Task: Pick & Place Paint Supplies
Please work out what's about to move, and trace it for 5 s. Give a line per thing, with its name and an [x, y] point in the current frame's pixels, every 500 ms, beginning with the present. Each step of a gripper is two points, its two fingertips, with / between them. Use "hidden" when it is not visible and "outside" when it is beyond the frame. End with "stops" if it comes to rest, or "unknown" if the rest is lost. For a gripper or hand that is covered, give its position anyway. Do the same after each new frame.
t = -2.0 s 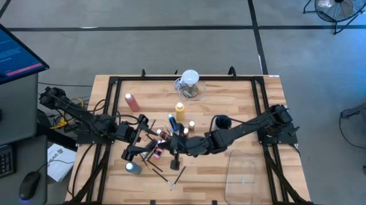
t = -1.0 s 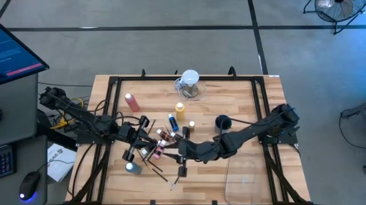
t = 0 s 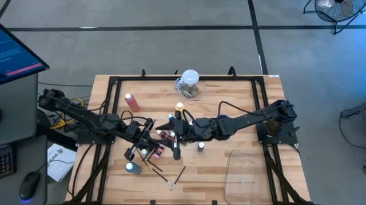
thin black paintbrush: [160, 143] [162, 142] [162, 142] [161, 142] [160, 142] [168, 140] [198, 127] [219, 117] [217, 123] [210, 140] [197, 159]
robot's left gripper: [159, 147]/[159, 147] [165, 148]/[165, 148] [165, 148]/[165, 148] [165, 148]/[165, 148] [165, 146]/[164, 148] [166, 143]/[159, 155] [165, 142]/[158, 156] [166, 141]/[159, 155] [167, 138]/[161, 152] [169, 140]/[164, 154] [177, 146]/[173, 160]
robot's right gripper: [154, 139]/[155, 128] [155, 143]/[154, 133] [155, 144]/[155, 140] [155, 142]/[155, 140] [157, 141]/[157, 141] [167, 143]/[167, 143] [203, 120]/[203, 120] [220, 113]/[220, 113] [218, 112]/[218, 112] [228, 140]/[228, 140] [198, 158]/[198, 158]

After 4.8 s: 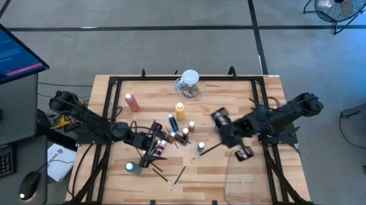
thin black paintbrush: [207, 151] [183, 170] [180, 157] [181, 155] [178, 155] [172, 152] [167, 149] [165, 146] [163, 143] stops
robot's left gripper: [173, 143]/[168, 159] [172, 155]/[165, 165] [178, 140]/[174, 150] [176, 132]/[174, 137] [171, 139]/[170, 138] [167, 146]/[166, 145] [168, 145]/[167, 144] [169, 144]/[167, 143] [170, 140]/[169, 139] stops
robot's right gripper: [220, 144]/[220, 144] [187, 166]/[187, 166] [178, 153]/[178, 153] [178, 166]/[178, 166] [170, 167]/[170, 167] [164, 159]/[164, 159] [160, 158]/[160, 158] [159, 155]/[159, 155] [158, 151]/[158, 151] [157, 145]/[157, 145] [158, 148]/[158, 147]

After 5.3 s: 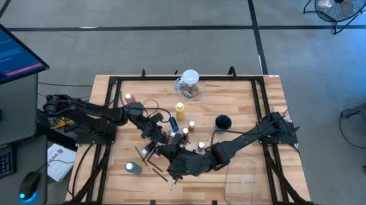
thin black paintbrush: [164, 141] [170, 139] [175, 137] [181, 136] [181, 135] [181, 135] [181, 134] [180, 134] [182, 134] [197, 127] [216, 118]
robot's left gripper: [168, 143]/[168, 143] [172, 140]/[172, 140] [174, 140]/[174, 140] [181, 135]/[181, 135] [184, 137]/[184, 138] [184, 137]/[184, 137] [184, 137]/[184, 137] [184, 137]/[184, 138] [184, 135]/[183, 139] [181, 131]/[179, 140] [182, 125]/[181, 135]
robot's right gripper: [158, 152]/[158, 149] [169, 166]/[169, 160] [182, 134]/[182, 129] [181, 133]/[181, 129] [181, 135]/[180, 127] [179, 134]/[179, 125] [175, 137]/[174, 128] [175, 132]/[175, 131] [176, 132]/[176, 132] [199, 120]/[199, 120] [218, 110]/[218, 110]

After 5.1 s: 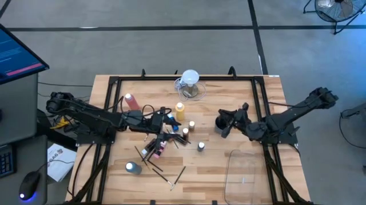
thin black paintbrush: [220, 116] [221, 120] [221, 121] [224, 123] [225, 124] [225, 124] hidden hidden hidden hidden [225, 124]
robot's left gripper: [182, 125]/[181, 135] [182, 125]/[181, 135] [182, 123]/[181, 133] [182, 123]/[181, 132] [182, 123]/[181, 132] [180, 139]/[176, 149] [174, 155]/[169, 164] [166, 169]/[160, 180] [167, 150]/[167, 161] [167, 151]/[166, 162] [166, 147]/[165, 158]
robot's right gripper: [219, 110]/[219, 110] [221, 113]/[221, 113] [221, 114]/[221, 114] [219, 115]/[222, 112] [217, 118]/[223, 111] [213, 125]/[217, 116] [207, 132]/[207, 124] [190, 140]/[189, 132] [183, 146]/[181, 139] [184, 148]/[182, 142] [191, 159]/[189, 154]

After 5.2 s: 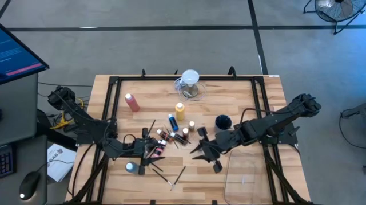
robot's left gripper: [166, 146]/[166, 157] [165, 137]/[166, 146] [162, 131]/[162, 139] [158, 130]/[157, 139] [157, 130]/[157, 139] [157, 131]/[157, 140] stops
robot's right gripper: [192, 157]/[190, 152] [196, 142]/[196, 138] [200, 149]/[202, 147] [205, 151]/[206, 150] [205, 156]/[205, 152] [203, 147]/[203, 138] [200, 150]/[201, 140] stops

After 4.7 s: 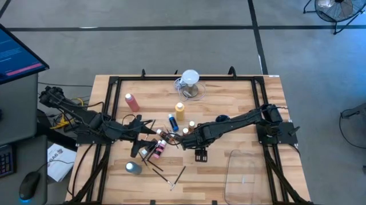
robot's left gripper: [157, 133]/[156, 142] [157, 133]/[156, 142] [157, 133]/[156, 142] [157, 133]/[156, 142] [157, 133]/[156, 142] [157, 133]/[156, 142] [157, 133]/[156, 142] [157, 133]/[156, 142] [157, 134]/[157, 142] [163, 143]/[163, 151] [161, 151]/[160, 160]
robot's right gripper: [199, 150]/[200, 140] [200, 151]/[201, 141] [202, 152]/[203, 142] [201, 152]/[201, 142] [201, 151]/[202, 144] [201, 151]/[202, 145] [203, 152]/[204, 147] [223, 161]/[225, 155] [237, 179]/[240, 174] [238, 195]/[240, 190] [230, 195]/[231, 190]

